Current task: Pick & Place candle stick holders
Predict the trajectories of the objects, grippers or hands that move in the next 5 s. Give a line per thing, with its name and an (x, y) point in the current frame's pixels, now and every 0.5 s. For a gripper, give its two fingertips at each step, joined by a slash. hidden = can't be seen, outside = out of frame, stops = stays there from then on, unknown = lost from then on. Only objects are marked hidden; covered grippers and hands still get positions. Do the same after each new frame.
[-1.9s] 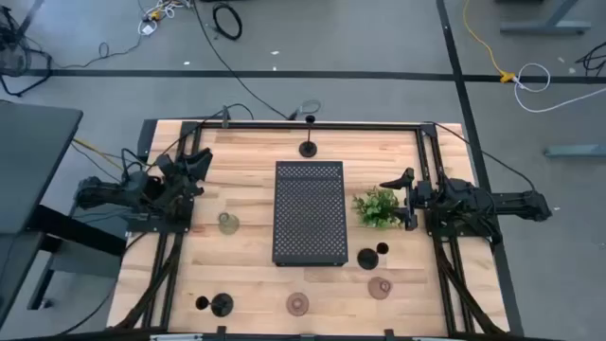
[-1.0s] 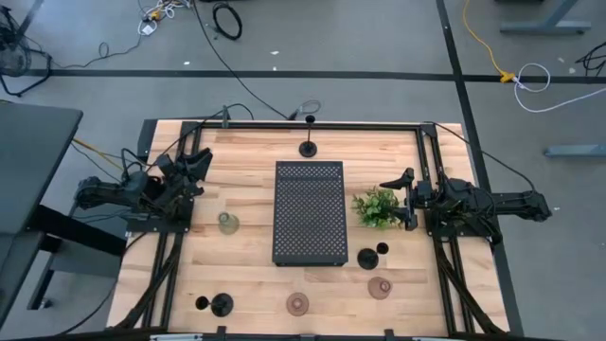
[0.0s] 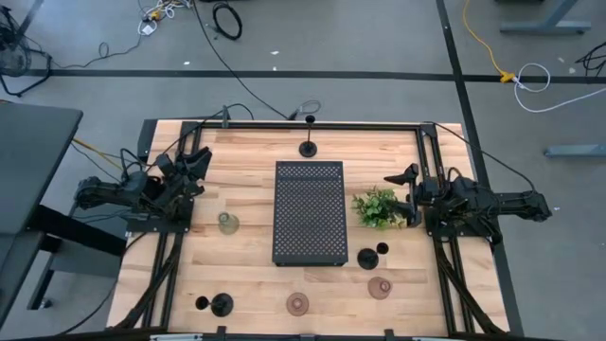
robot's right gripper: (385, 199)/(384, 179) (396, 190)/(392, 171) (397, 183)/(394, 166) (396, 156)/(404, 140) (377, 124)/(392, 111) (343, 120)/(355, 107) (319, 131)/(329, 119) (307, 137)/(316, 124) (309, 133)/(320, 122) (300, 134)/(312, 123) (299, 132)/(312, 122)

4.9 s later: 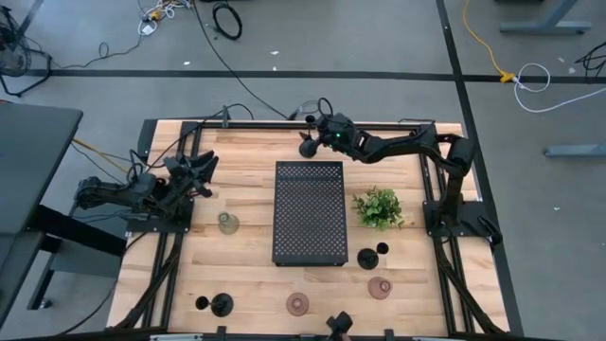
black metal candlestick holder: (309, 137) (309, 137) (311, 133) (313, 128) (329, 128) (317, 160) (310, 163) (307, 165) (309, 165) stops
robot's right gripper: (299, 132)/(312, 121) (303, 129)/(308, 125) (306, 127)/(306, 127) (313, 117)/(313, 117) (326, 116)/(326, 116) (310, 152)/(310, 152) (298, 157)/(298, 157) (304, 156)/(304, 156) (310, 156)/(310, 156) stops

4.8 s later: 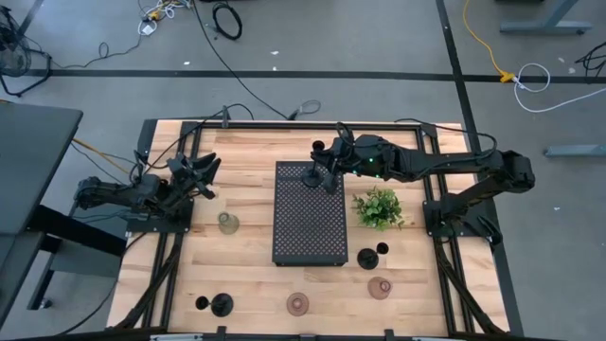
robot's right gripper: (311, 155)/(311, 155) (310, 156)/(311, 155) (309, 155)/(310, 153) (306, 155)/(306, 153) (304, 152)/(305, 151) (301, 151)/(302, 149) (300, 155)/(301, 152) (300, 155)/(305, 144) (299, 163)/(308, 145) (314, 171)/(322, 151) (358, 199)/(358, 178)

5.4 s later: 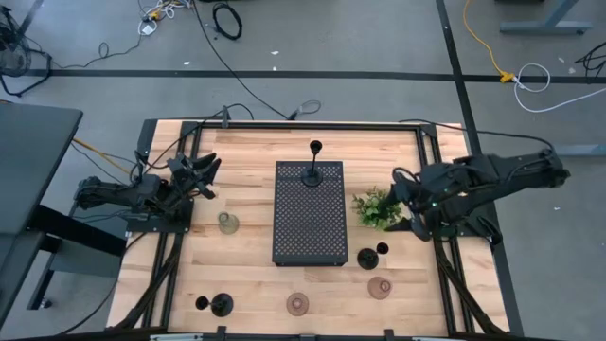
black metal candlestick holder: (372, 256) (372, 256) (372, 256) (372, 256) (372, 256) (372, 256) (372, 257) (371, 249) (366, 224) (362, 199) (356, 183)
robot's right gripper: (383, 231)/(377, 211) (392, 252)/(388, 233) (389, 258)/(386, 239) (383, 262)/(380, 244) (378, 256)/(376, 238) (372, 260)/(371, 245) (370, 255)/(370, 254) (368, 249)/(368, 249) (369, 232)/(369, 232) (363, 194)/(363, 194) (350, 172)/(350, 172)

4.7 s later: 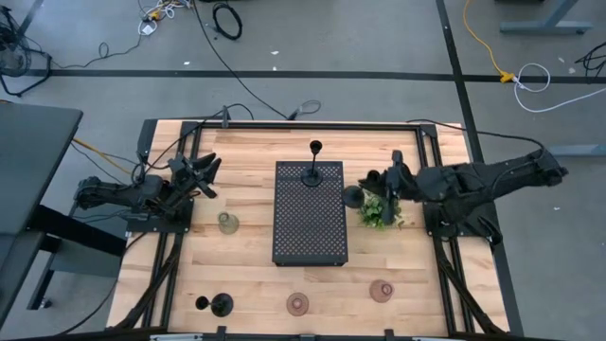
black metal candlestick holder: (361, 189) (352, 179) (344, 170) (337, 163) stops
robot's left gripper: (217, 154)/(221, 158) (217, 154)/(221, 158) (217, 154)/(221, 158) (217, 154)/(221, 159) (217, 154)/(221, 159) (217, 154)/(221, 159) (217, 154)/(222, 159) (217, 154)/(222, 159) (219, 156)/(223, 161) (229, 187)/(228, 195) (233, 241)/(227, 249)
robot's right gripper: (358, 183)/(358, 183) (342, 168)/(342, 168) (333, 162)/(333, 162) (333, 157)/(333, 157) (333, 158)/(333, 158) (329, 156)/(329, 156) (328, 158)/(328, 157) (327, 163)/(329, 154) (326, 167)/(330, 150) (329, 168)/(333, 151) (329, 165)/(334, 148)

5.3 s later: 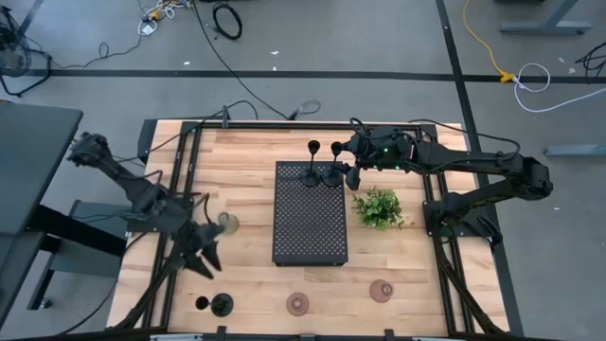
black metal candlestick holder: (215, 304) (215, 304) (215, 304) (215, 304) (221, 299) (228, 293) (235, 283) (247, 251) (251, 192) (265, 172) (281, 167)
robot's left gripper: (220, 273)/(213, 280) (202, 283)/(197, 291) (196, 296)/(193, 304) (205, 304)/(203, 313) (216, 300)/(215, 309) (221, 298)/(221, 299) (239, 279)/(239, 280) (248, 246)/(248, 247) (251, 183)/(251, 184) (267, 162)/(268, 163) (284, 158)/(284, 159)

